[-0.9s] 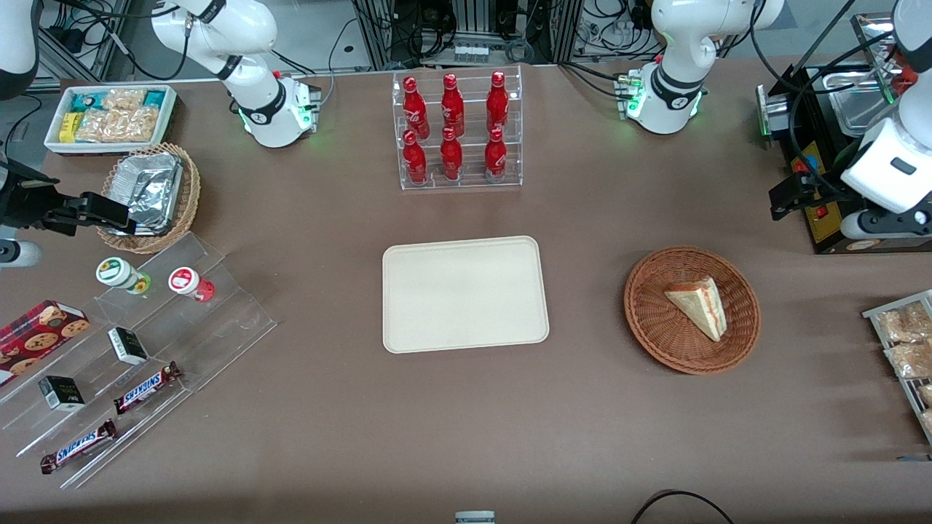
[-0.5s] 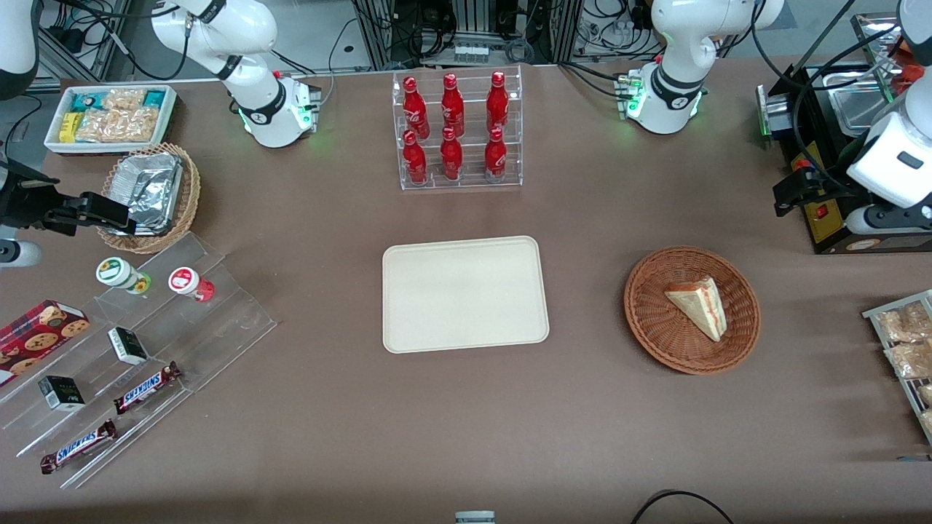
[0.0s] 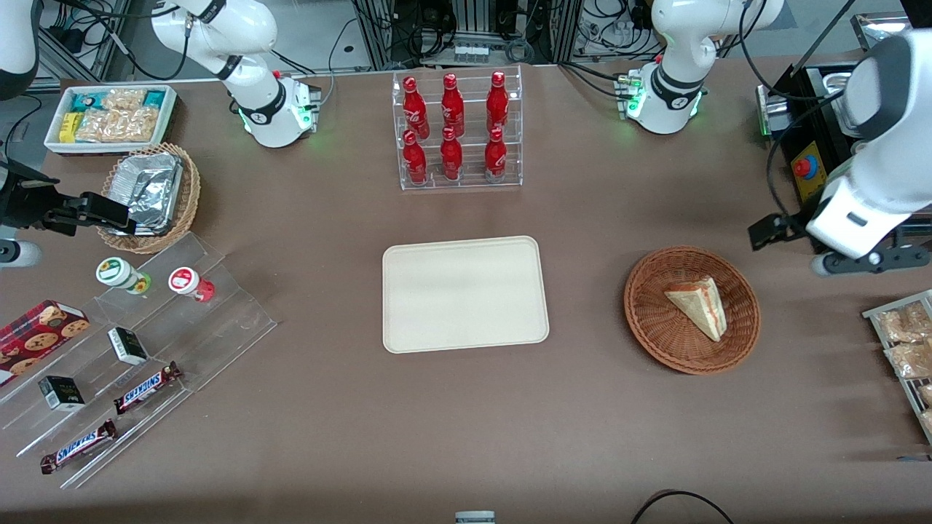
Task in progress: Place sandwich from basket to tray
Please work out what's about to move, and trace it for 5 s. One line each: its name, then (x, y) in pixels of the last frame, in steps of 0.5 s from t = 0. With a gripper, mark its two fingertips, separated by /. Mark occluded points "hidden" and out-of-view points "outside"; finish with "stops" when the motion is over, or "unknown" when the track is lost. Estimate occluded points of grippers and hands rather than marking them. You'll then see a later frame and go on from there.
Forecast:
triangular sandwich: (700, 306) (700, 306) (700, 306) (700, 306) (700, 306) (701, 307) (695, 308) (645, 289) (533, 279) (501, 282) (479, 287)
gripper: (755, 247)/(810, 241) (724, 274)/(764, 256) (709, 293)/(743, 273) (694, 306)/(725, 286) (684, 302)/(714, 282) (689, 300)/(705, 289) (694, 299)/(703, 294) (640, 267)/(651, 263) (523, 249)/(534, 247) (469, 264)/(480, 262) (461, 273)/(471, 273)

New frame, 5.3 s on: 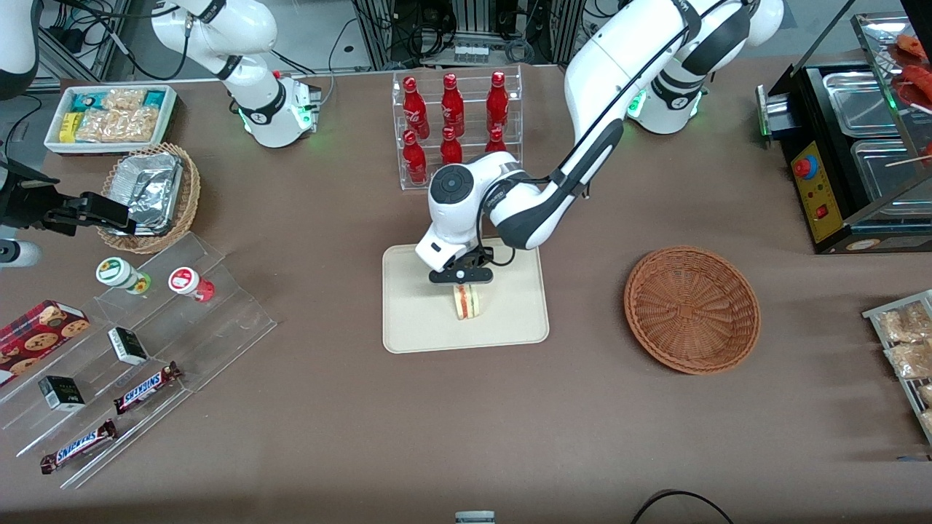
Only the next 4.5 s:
gripper: (460, 272)/(467, 272) (448, 273)/(480, 271) (499, 278)/(544, 264) (596, 254)/(648, 240) (694, 233)/(752, 227) (748, 216)/(809, 211) (772, 199)/(834, 194) (777, 189)/(839, 187) stops

